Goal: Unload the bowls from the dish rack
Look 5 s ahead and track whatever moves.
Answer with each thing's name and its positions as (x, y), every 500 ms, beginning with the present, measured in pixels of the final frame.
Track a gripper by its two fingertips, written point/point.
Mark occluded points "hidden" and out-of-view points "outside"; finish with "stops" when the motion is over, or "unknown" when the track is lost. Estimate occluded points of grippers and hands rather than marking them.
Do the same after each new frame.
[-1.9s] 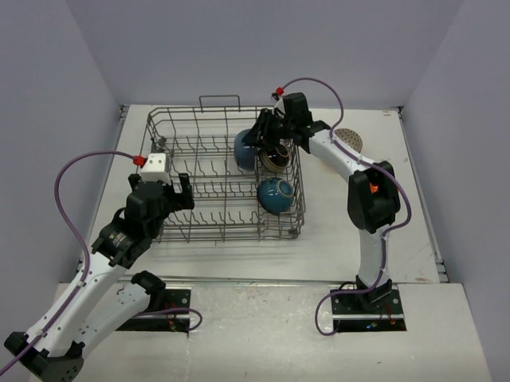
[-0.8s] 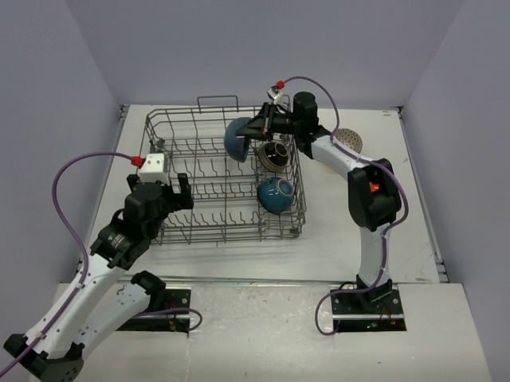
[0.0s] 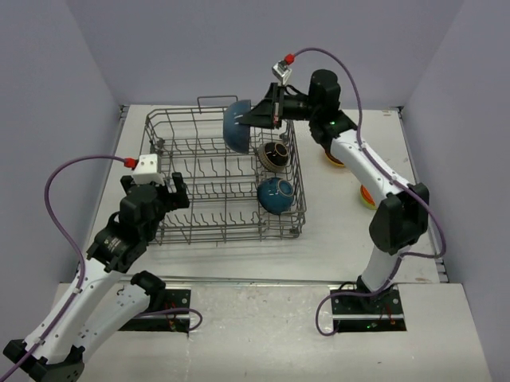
blue bowl: (238, 127) (348, 127) (350, 185) (347, 210) (342, 212) stops
robot's left gripper: (152, 186)/(184, 184) (150, 186)/(182, 184) (150, 186)/(182, 184) (150, 186)/(182, 184) (153, 186)/(185, 184) (221, 186)/(243, 181) (253, 202)/(272, 192) (260, 197)/(276, 187) (264, 194)/(277, 186) (270, 190)/(279, 185) (281, 186)/(282, 186)
robot's right gripper: (241, 121)/(241, 121) (336, 124)/(336, 124) (334, 197)/(335, 197) (325, 209)/(325, 209) (319, 203)/(334, 205) (323, 179)/(353, 184) (320, 186)/(347, 185) (314, 193)/(339, 189) (310, 193)/(335, 189) stops

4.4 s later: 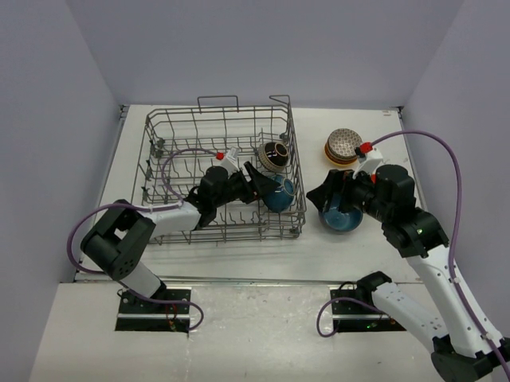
teal bowl with beige interior: (277, 193) (278, 192) (279, 190) (272, 175) (267, 144) (285, 153) (302, 167) (314, 165) (332, 174) (343, 194) (341, 204)
robot's left gripper: (269, 191)/(279, 185) (278, 188)/(280, 186) (283, 186)/(283, 186) (281, 176)/(281, 176) (276, 149)/(277, 150) (295, 185)/(296, 186) (305, 197)/(305, 198) (305, 176)/(307, 202) (265, 141)/(288, 176) (200, 164)/(236, 173) (201, 171)/(236, 179)
robot's right gripper: (308, 193)/(333, 189) (308, 194)/(333, 189) (308, 194)/(332, 189) (309, 191)/(334, 187) (316, 159)/(344, 158) (319, 119)/(344, 116) (310, 161)/(320, 158) (320, 163)/(323, 162) (356, 169)/(358, 170) (361, 202)/(363, 204) (355, 211)/(357, 213)

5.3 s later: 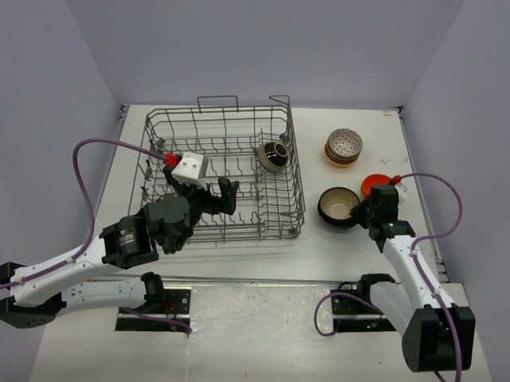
robot's left gripper: (203, 172)/(237, 181) (208, 173)/(242, 182) (214, 158)/(245, 157) (239, 139)/(262, 131) (254, 149)/(274, 141) (259, 153)/(277, 145) (263, 156)/(276, 148) (267, 150)/(275, 144) (275, 147)/(279, 143) (279, 154)/(285, 150) (285, 156)/(289, 155)
robot's right gripper: (353, 209)/(356, 212) (351, 200)/(362, 209) (355, 185)/(367, 195) (349, 179)/(363, 186) (346, 180)/(360, 187) (346, 180)/(360, 187) (346, 181)/(360, 187) (342, 182)/(356, 187) stops

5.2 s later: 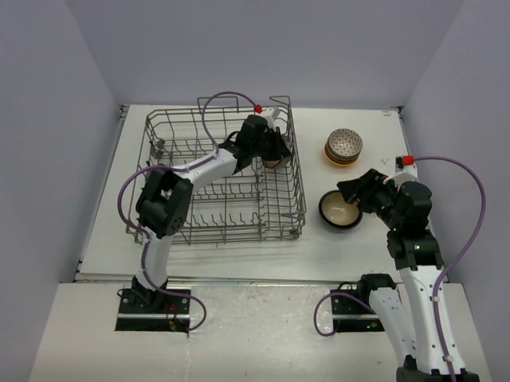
dark brown bowl with patterned rim: (275, 152) (275, 151) (273, 146) (273, 136) (289, 152) (304, 179) (321, 179) (337, 174) (342, 201) (340, 203) (340, 207)
robot's left gripper: (288, 154)/(288, 154) (284, 153)/(284, 153) (281, 144)/(281, 144) (274, 133)/(274, 134) (304, 175)/(305, 176) (314, 209)/(314, 210) (316, 214)/(316, 215) (292, 156)/(310, 192) (184, 140)/(221, 141) (174, 161)/(210, 161) (179, 166)/(213, 167)
robot's right gripper: (339, 183)/(353, 188) (340, 182)/(353, 187) (340, 182)/(353, 187) (339, 178)/(354, 182) (329, 142)/(345, 143) (319, 178)/(333, 176) (323, 189)/(325, 188) (355, 175)/(357, 175) (355, 207)/(356, 208) (351, 210)/(353, 211) (352, 203)/(360, 208)

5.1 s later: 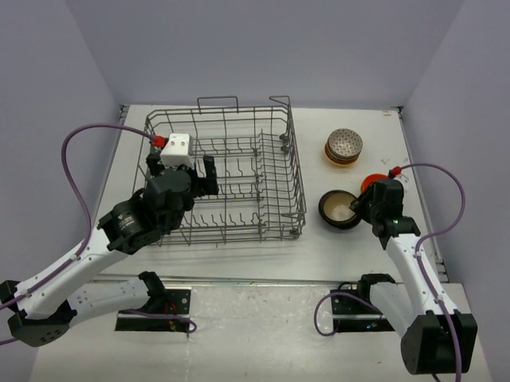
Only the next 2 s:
robot's left gripper: (179, 166)/(214, 167) (180, 167)/(215, 169) (166, 164)/(198, 158) (107, 185)/(141, 172) (124, 196)/(158, 186)
robot's right gripper: (353, 202)/(360, 207) (356, 206)/(357, 206) (367, 167)/(388, 178) (384, 195)/(419, 203) (378, 209)/(413, 213)

